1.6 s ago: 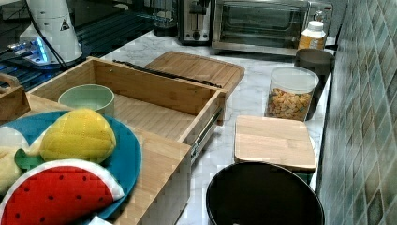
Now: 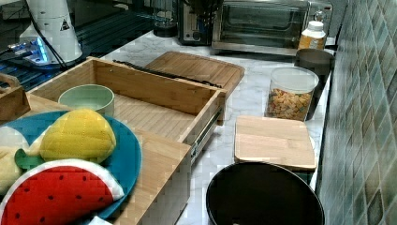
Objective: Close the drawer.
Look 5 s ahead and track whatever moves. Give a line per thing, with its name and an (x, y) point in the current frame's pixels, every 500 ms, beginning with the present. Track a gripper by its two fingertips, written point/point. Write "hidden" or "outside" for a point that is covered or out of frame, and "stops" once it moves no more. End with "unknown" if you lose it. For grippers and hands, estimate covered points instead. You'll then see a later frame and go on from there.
wooden drawer with black handle: (129, 109) (129, 109) (129, 109) (129, 109) (127, 111) (124, 114) (122, 116) (107, 130) (85, 153) (75, 163) (74, 163)
light green cup: (87, 104) (87, 104) (87, 104) (87, 104) (85, 106) (82, 108) (79, 110) hidden hidden hidden hidden
robot gripper: (204, 26)/(209, 27) (207, 44)/(212, 45) (205, 59)/(210, 60) (197, 70)/(201, 71) (188, 75)/(193, 76) (180, 79)/(185, 80) (171, 82)/(176, 84) (155, 95)/(160, 96) (133, 113)/(139, 114) (123, 121)/(130, 123) (123, 122)/(129, 124)

